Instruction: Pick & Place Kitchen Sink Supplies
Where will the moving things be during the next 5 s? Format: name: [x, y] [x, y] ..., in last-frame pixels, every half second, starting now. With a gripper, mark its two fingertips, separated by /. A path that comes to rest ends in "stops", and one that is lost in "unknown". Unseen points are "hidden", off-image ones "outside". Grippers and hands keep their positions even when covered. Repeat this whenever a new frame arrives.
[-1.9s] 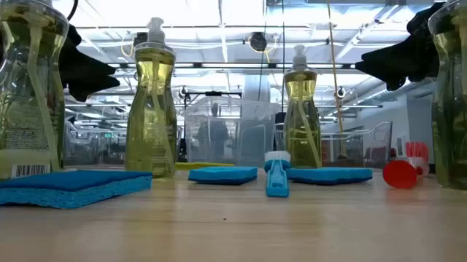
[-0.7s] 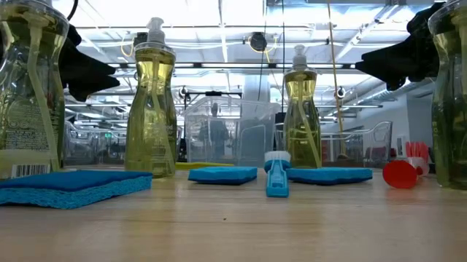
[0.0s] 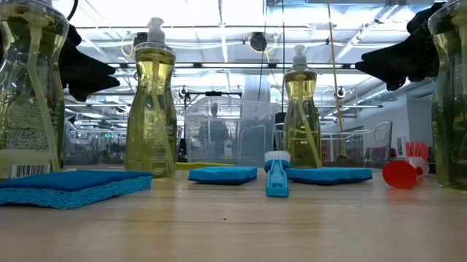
yellow dish soap pump bottle: [301, 116] [301, 116] [301, 116] [301, 116] [301, 116] [301, 116] [301, 115] [300, 115] [297, 114] [287, 80] [288, 35]
robot's right gripper: [361, 67]/[356, 73] [361, 64]/[356, 74] [364, 25]/[360, 37] [344, 31]/[342, 42] [318, 28]/[318, 35] [303, 53]/[309, 67] [284, 65]/[291, 79] [281, 68]/[285, 78] [279, 62]/[281, 67] [284, 24]/[285, 31] outside

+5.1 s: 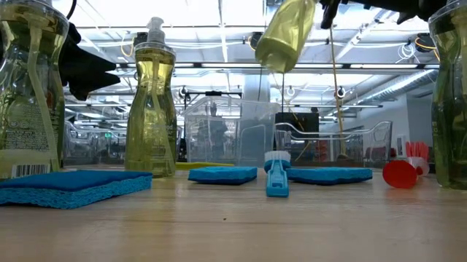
yellow dish soap pump bottle: [288, 25] [306, 15] [323, 4] [294, 17] [265, 30] [250, 38] [249, 41] [248, 42] stops
robot's left gripper: [121, 79]/[115, 67] [122, 80]/[117, 68] [122, 42]/[115, 20] [118, 47]/[117, 27] [131, 25]/[129, 4] [188, 4]/outside [226, 24]/[232, 6] [242, 33]/[251, 1] [250, 40]/[259, 8] [252, 31]/[257, 13] [253, 29]/[257, 11]

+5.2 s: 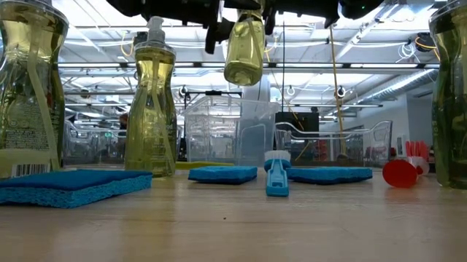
yellow dish soap pump bottle: [246, 43] [246, 42] [245, 43] [239, 54] [235, 67] [231, 80] [228, 93] [228, 106] [228, 112] [227, 115] [225, 119]
robot's left gripper: [253, 26]/[258, 6] [254, 23]/[258, 6] [251, 27]/[256, 13] [242, 39]/[249, 29] [225, 47]/[233, 39] [226, 62]/[235, 56] [229, 82]/[238, 79] [229, 90]/[237, 87] [230, 97]/[239, 94] [228, 103]/[238, 100] [227, 106]/[237, 104]
robot's right gripper: outside outside outside outside/[240, 8] outside outside/[262, 6] outside/[262, 15] outside/[262, 11] stops

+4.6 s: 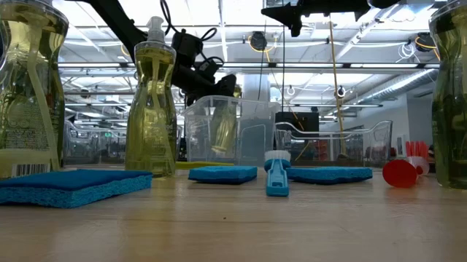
yellow dish soap pump bottle: [226, 116] [225, 119] [228, 124] stops
robot's left gripper: [228, 103]/[238, 100] [226, 106]/[237, 104] [225, 107]/[238, 104] [226, 102]/[239, 99] [226, 106]/[240, 103] [225, 103]/[241, 100] [221, 84]/[237, 81] [213, 54]/[228, 48] [201, 17]/outside outside [173, 4]/outside

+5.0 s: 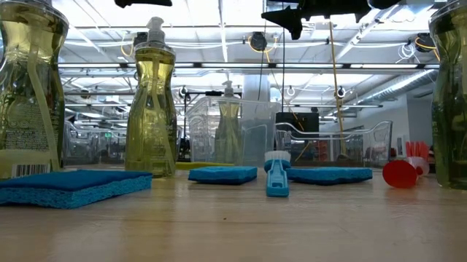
yellow dish soap pump bottle: [153, 108] [153, 108] [153, 108] [153, 108] [153, 108] [153, 108] [151, 108] [147, 108] [142, 107] [155, 100] [177, 79]
robot's left gripper: [173, 4]/outside [143, 29]/[153, 1] [134, 45]/[145, 17] [141, 49]/[154, 21] [152, 53]/[165, 31] [159, 58]/[175, 40] [162, 64]/[180, 49] [166, 62]/[176, 53] [170, 58]/[175, 53] [181, 51]/[186, 46] [192, 28]/[198, 21]

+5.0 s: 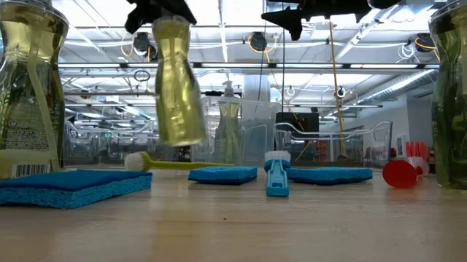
yellow dish soap pump bottle: [177, 79] [196, 62] [214, 45] [208, 41] [179, 48] [177, 45] [195, 40] [198, 37] [199, 36] [200, 36] [207, 38]
robot's left gripper: [192, 28]/[198, 21] outside outside outside outside outside outside outside outside outside outside
robot's right gripper: outside/[261, 14] outside/[251, 2] outside/[242, 9] outside/[212, 8] outside/[198, 14] [195, 4]/[200, 18] outside/[200, 9] outside/[195, 4] outside/[195, 1] outside/[196, 2] outside/[204, 5]

